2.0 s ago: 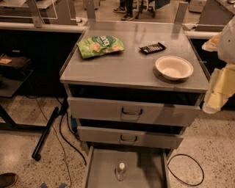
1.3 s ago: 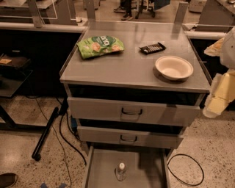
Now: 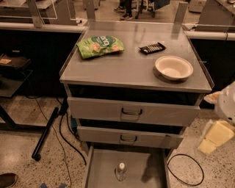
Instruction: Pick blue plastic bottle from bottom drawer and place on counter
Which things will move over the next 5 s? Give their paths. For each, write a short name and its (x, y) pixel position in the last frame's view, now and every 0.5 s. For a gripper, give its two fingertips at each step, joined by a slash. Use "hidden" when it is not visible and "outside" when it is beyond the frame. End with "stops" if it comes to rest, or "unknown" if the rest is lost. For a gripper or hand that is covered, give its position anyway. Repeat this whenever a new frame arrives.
robot gripper: (200, 150)/(205, 98) (191, 164)/(196, 115) (186, 171)/(190, 123) (180, 176)/(184, 130) (173, 181)/(176, 138) (162, 184)/(169, 144) (152, 186)/(161, 150) (149, 187)/(159, 153) (138, 187)/(151, 160) (135, 187)/(148, 160) (127, 187)/(140, 159)

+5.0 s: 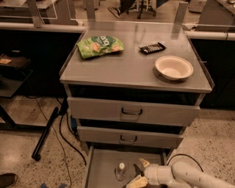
robot gripper: (127, 187)/(140, 159) (125, 185)/(138, 157) (123, 182)/(136, 155) (122, 177)/(134, 152) (122, 173)/(134, 149) (122, 179)/(134, 154) (122, 186)/(133, 161) (121, 186)/(133, 161) (117, 186)/(129, 162) (116, 185)/(127, 162) (114, 183)/(123, 162)

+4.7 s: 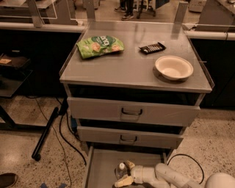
clear plastic bottle with white cap: (121, 172) (120, 173) (118, 174) (118, 174) (119, 173) (118, 172) (119, 171) (119, 170) (118, 166) (116, 162) (115, 158)
robot gripper: (115, 185)/(126, 162) (113, 182)/(122, 162) (111, 180)/(118, 163) (111, 177)/(117, 165) (112, 176)/(117, 165) (113, 173)/(117, 163) (113, 170)/(118, 161) (113, 169)/(119, 159) (112, 166)/(118, 156) (109, 162)/(116, 151) (108, 158)/(114, 147)

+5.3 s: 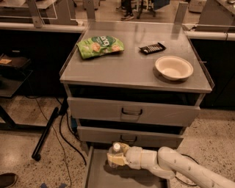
clear plastic bottle with white cap: (115, 156) (116, 152) (117, 146) (119, 139) (121, 133) (119, 127) (120, 108) (122, 101) (124, 83) (124, 70) (121, 60)
robot gripper: (107, 156)/(114, 144) (107, 152)/(114, 140) (108, 146)/(116, 133) (109, 139)/(118, 126) (111, 134)/(119, 119) (109, 128)/(118, 113) (109, 109)/(119, 93) (109, 102)/(120, 85) (110, 85)/(122, 66) (110, 72)/(123, 52) (107, 61)/(120, 43)

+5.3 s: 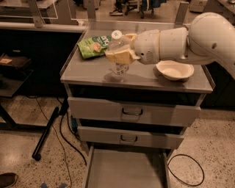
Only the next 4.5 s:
clear plastic bottle with white cap: (119, 53) (115, 52) (115, 49) (116, 47) (116, 50) (115, 53) (115, 53) stops
robot gripper: (106, 54)/(118, 37) (103, 52)/(115, 36) (103, 49)/(115, 33) (105, 47)/(116, 31) (105, 48)/(116, 33) (104, 50)/(115, 36) (104, 50)/(115, 37) (105, 50)/(115, 36) (105, 52)/(116, 37) (106, 54)/(116, 37)

